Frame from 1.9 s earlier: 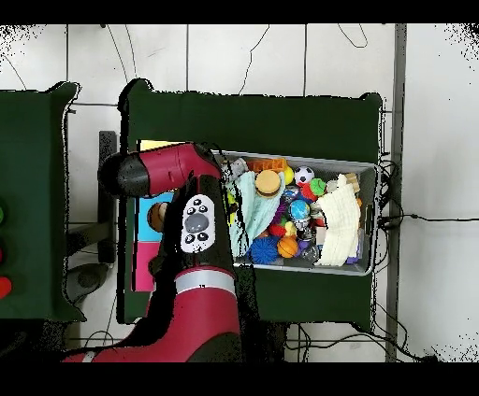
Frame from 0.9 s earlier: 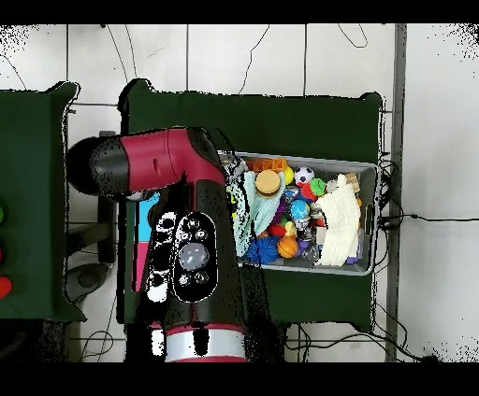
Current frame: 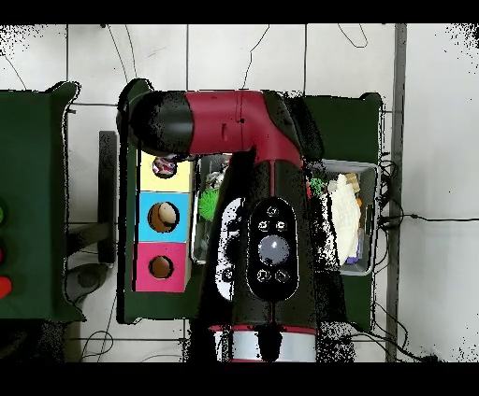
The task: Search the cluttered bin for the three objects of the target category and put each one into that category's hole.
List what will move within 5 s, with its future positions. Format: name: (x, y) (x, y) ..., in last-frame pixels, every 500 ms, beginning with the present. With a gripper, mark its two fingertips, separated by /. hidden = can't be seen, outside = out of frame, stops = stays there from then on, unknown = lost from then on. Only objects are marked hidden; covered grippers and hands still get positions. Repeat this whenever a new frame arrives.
gripper: (213, 125)/(213, 125) (214, 110)/(214, 110) (214, 109)/(214, 109) (231, 105)/(231, 105) (238, 106)/(238, 106) (219, 101)/(219, 101) (204, 106)/(204, 106) (214, 106)/(214, 106) (230, 116)/(230, 116) (240, 136)/(240, 136) (234, 148)/(234, 148)

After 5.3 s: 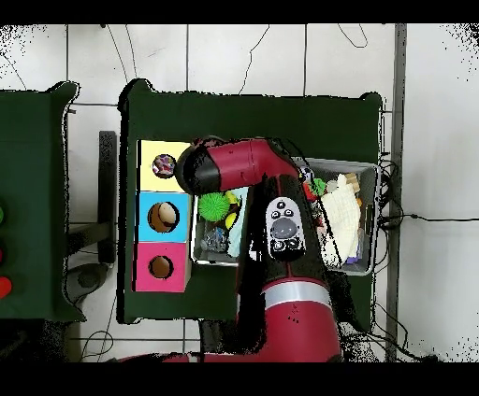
gripper: (224, 140)/(224, 140) (222, 140)/(222, 140) (222, 147)/(222, 147) (229, 146)/(229, 146) (248, 148)/(248, 148) (247, 155)/(247, 155) (234, 161)/(234, 161) (227, 165)/(227, 165) (226, 169)/(226, 169) (231, 165)/(231, 165) (249, 154)/(249, 154)

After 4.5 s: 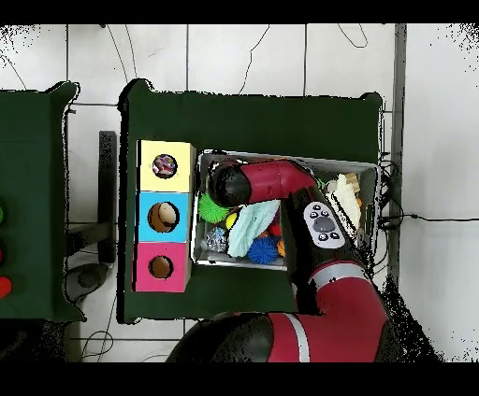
gripper: (231, 165)/(231, 165) (249, 154)/(249, 154) (257, 152)/(257, 152) (237, 153)/(237, 153) (231, 157)/(236, 156) (230, 159)/(244, 158) (235, 160)/(249, 159) (233, 160)/(247, 158) (233, 160)/(247, 159) (232, 160)/(246, 160) (227, 162)/(241, 163)

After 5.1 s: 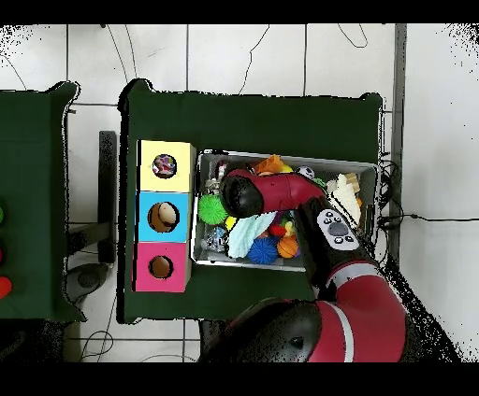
green spiky ball: (213, 209) (213, 211) (213, 213) (214, 217) (216, 222) (215, 222) stops
gripper: (225, 162)/(238, 163) (222, 162)/(235, 163) (214, 162)/(226, 161) (213, 165)/(213, 165) (214, 171)/(214, 171) (223, 168)/(223, 168) (235, 169)/(244, 168) (233, 173)/(248, 171) (233, 173)/(248, 172) (234, 173)/(248, 173) (226, 180)/(239, 180)

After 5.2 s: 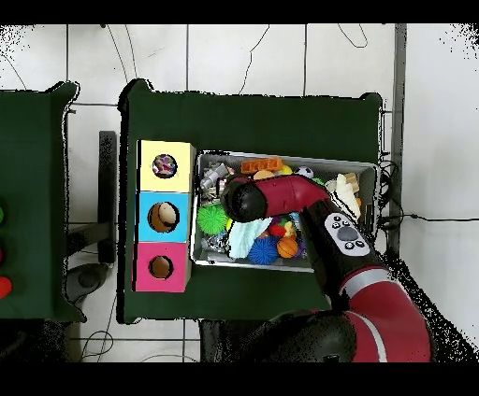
polka-dot crumpled wrapper: hidden hidden hidden hidden (231, 184) (225, 182) (235, 185) (250, 181) (241, 167) (217, 150) (220, 130)
light blue cloth: (252, 214) (252, 215) (248, 216) (246, 217) (245, 219) (242, 214) (258, 207) (272, 205) (254, 188) (242, 185) (237, 184)
toy hamburger: (264, 182) (263, 182) (255, 180) (254, 180) (254, 180) (243, 179) (239, 182) (237, 184) hidden hidden hidden
crumpled silver wrapper: (214, 176) (214, 176) (215, 175) (213, 176) (209, 178) (209, 175) (223, 167) (225, 167) (225, 167) hidden hidden
gripper: (225, 181)/(238, 181) (225, 181)/(238, 180) (225, 181)/(225, 181) (225, 181)/(225, 181) (227, 184)/(227, 184) (232, 190)/(232, 190) (259, 195)/(259, 195) (282, 193)/(282, 193) (255, 174)/(255, 174) (218, 177)/(235, 176) (218, 177)/(235, 177)

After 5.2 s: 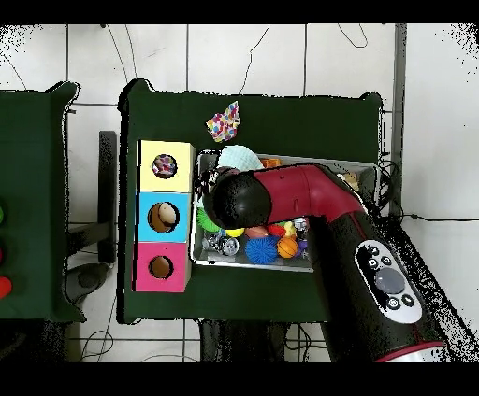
gripper: (218, 176)/(235, 176) (209, 168)/(226, 168) (174, 133)/(192, 132) (176, 105)/(194, 106) (186, 118)/(204, 120) (187, 113)/(205, 114) (186, 111)/(204, 112) (192, 103)/(212, 103) (208, 111)/(227, 111) (215, 114)/(232, 115) (208, 112)/(224, 113)

